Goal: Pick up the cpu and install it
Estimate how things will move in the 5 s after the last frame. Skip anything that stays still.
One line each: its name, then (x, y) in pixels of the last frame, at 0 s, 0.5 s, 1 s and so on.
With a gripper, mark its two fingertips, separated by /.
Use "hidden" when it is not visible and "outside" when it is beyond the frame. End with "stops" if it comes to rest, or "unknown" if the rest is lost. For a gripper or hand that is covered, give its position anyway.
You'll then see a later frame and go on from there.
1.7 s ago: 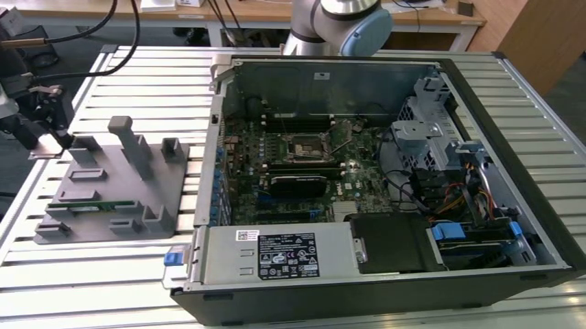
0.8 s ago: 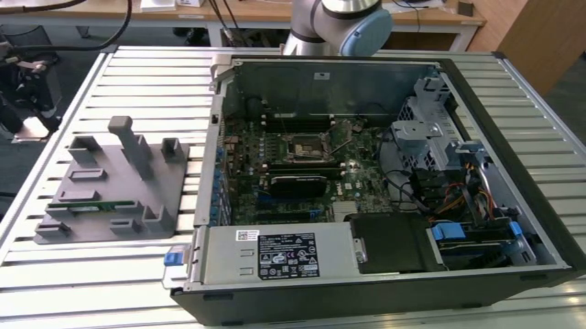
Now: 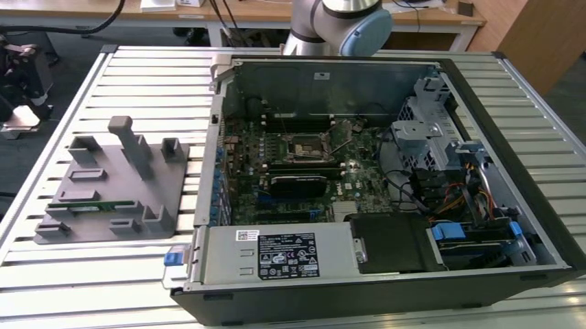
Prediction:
square silver CPU: (21, 119) (18, 115) (15, 111) (12, 107) (11, 105) (9, 103) (7, 100) (5, 94) (3, 89) (1, 83) (0, 79)
gripper: (55, 138)/(25, 140) (53, 135)/(21, 137) (50, 132)/(19, 134) (48, 129)/(16, 131) (46, 127)/(14, 128) (44, 125)/(12, 126) (42, 122)/(9, 124) (37, 115)/(3, 117) (30, 107)/outside (25, 101)/outside (26, 101)/outside

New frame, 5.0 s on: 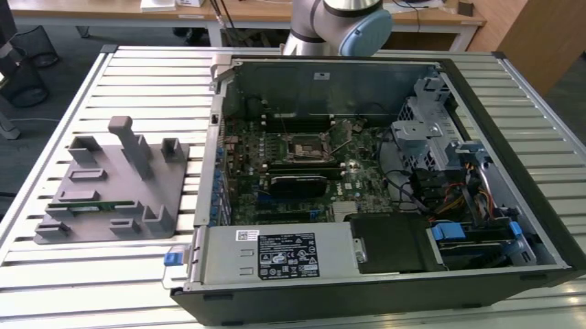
square silver CPU: (0, 79) (2, 77) (9, 76) (20, 76) (30, 76) (39, 76) (47, 76) (47, 76) (50, 76) (55, 76) (60, 76)
gripper: (26, 101)/outside (34, 101)/outside (45, 101)/(11, 102) (57, 100)/(22, 102) (67, 100)/(32, 102) (76, 100)/(42, 101) (81, 99)/(47, 101) (81, 99)/(47, 101) (83, 99)/(49, 101) (89, 99)/(55, 101) (93, 99)/(59, 101)

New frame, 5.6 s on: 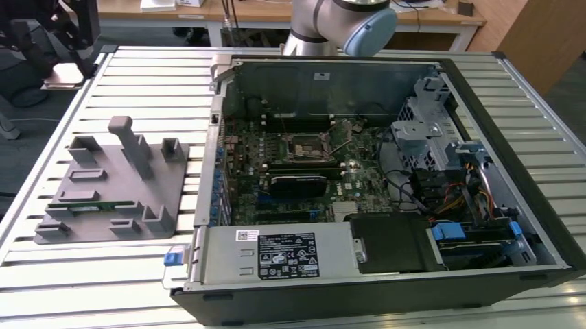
square silver CPU: (65, 76) (68, 76) (72, 76) (76, 76) (79, 76) (83, 76) (88, 76) (92, 76) (97, 76) (102, 76) (107, 76)
gripper: (97, 99)/(63, 100) (100, 99)/(66, 100) (104, 99)/(70, 100) (108, 98)/(74, 100) (111, 98)/(77, 100) (114, 98)/(80, 100) (117, 98)/(84, 100) (122, 98)/(89, 99) (126, 98)/(92, 99) (130, 98)/(96, 99) (135, 97)/(101, 99)

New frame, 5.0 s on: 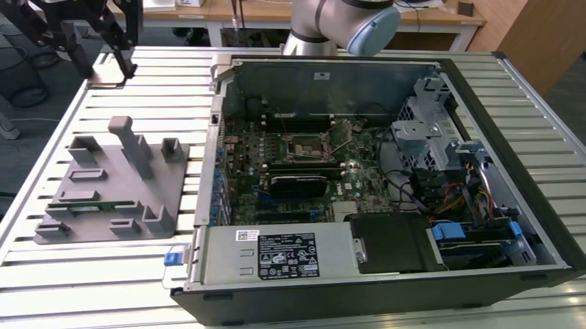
square silver CPU: (107, 76) (113, 76) (120, 76) (126, 76) (132, 76) (136, 76) (140, 76) (144, 76) (148, 76) (150, 76) (153, 76)
gripper: (135, 97)/(101, 99) (140, 97)/(107, 99) (146, 97)/(113, 99) (153, 97)/(120, 98) (159, 96)/(126, 98) (164, 96)/(131, 98) (167, 96)/(135, 98) (170, 96)/(137, 98) (173, 96)/(140, 98) (175, 96)/(143, 97) (178, 96)/(145, 97)

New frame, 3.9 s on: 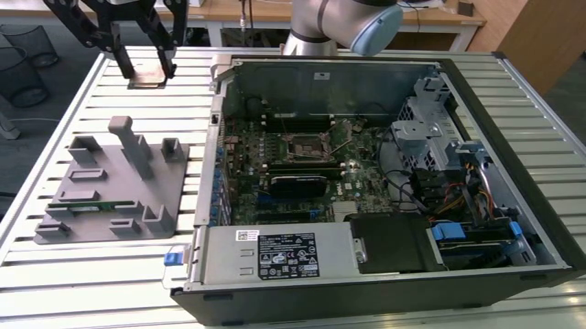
square silver CPU: (147, 76) (150, 76) (152, 76) (155, 76) (157, 76) (160, 76) (162, 76) (164, 76) (167, 76) (169, 76) (172, 76)
gripper: (172, 96)/(140, 98) (175, 96)/(142, 97) (177, 96)/(145, 97) (180, 96)/(147, 97) (182, 96)/(149, 97) (184, 96)/(151, 97) (186, 95)/(153, 97) (188, 95)/(155, 97) (190, 95)/(157, 97) (192, 95)/(160, 97) (195, 95)/(162, 97)

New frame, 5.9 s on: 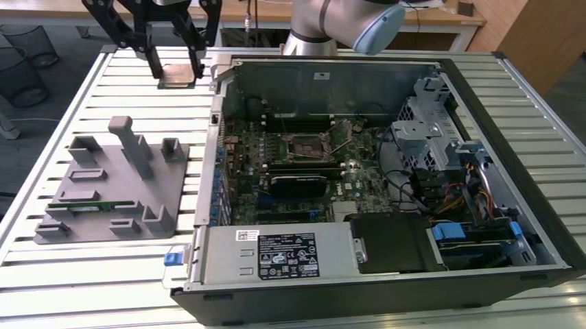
square silver CPU: (177, 76) (180, 76) (184, 76) (188, 76) (192, 76) (196, 76) (200, 76) (204, 76) (207, 76) (210, 76) (212, 76)
gripper: (199, 95)/(167, 97) (202, 95)/(170, 96) (206, 95)/(174, 96) (210, 95)/(178, 96) (213, 95)/(181, 96) (217, 94)/(185, 96) (221, 94)/(189, 96) (224, 94)/(192, 96) (227, 94)/(195, 96) (230, 94)/(198, 95) (233, 94)/(201, 95)

